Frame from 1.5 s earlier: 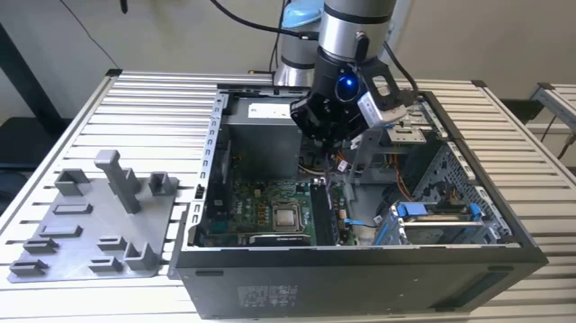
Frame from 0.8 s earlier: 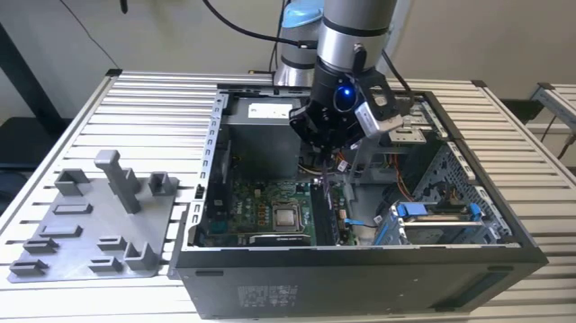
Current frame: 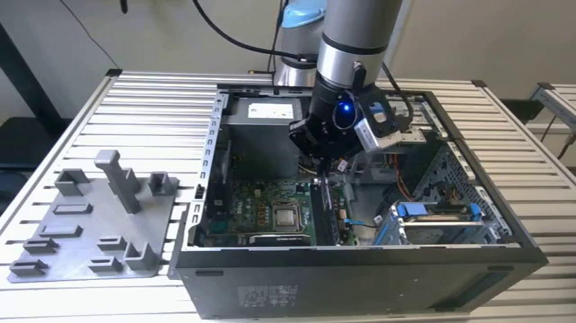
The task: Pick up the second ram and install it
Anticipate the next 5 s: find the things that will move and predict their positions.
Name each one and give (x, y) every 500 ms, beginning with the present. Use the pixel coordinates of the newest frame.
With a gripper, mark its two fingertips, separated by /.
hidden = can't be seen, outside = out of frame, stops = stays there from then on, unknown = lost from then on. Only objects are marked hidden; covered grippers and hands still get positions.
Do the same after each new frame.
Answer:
RAM stick: (324, 194) (323, 198) (323, 201) (322, 204) (321, 207) (320, 209) (319, 211) stops
gripper: (324, 172)/(322, 172) (324, 178)/(322, 178) (324, 183)/(321, 183) (323, 189)/(321, 189) (322, 193)/(320, 192) (322, 196)/(319, 196) (321, 199)/(318, 199) (320, 201)/(318, 201) stops

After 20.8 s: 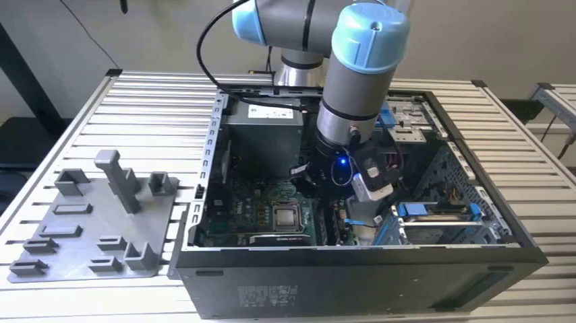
gripper: (323, 209)/(321, 209) (326, 207)/(319, 207) (328, 200)/(321, 199) (328, 197)/(321, 197) (325, 197)/(325, 197) stops

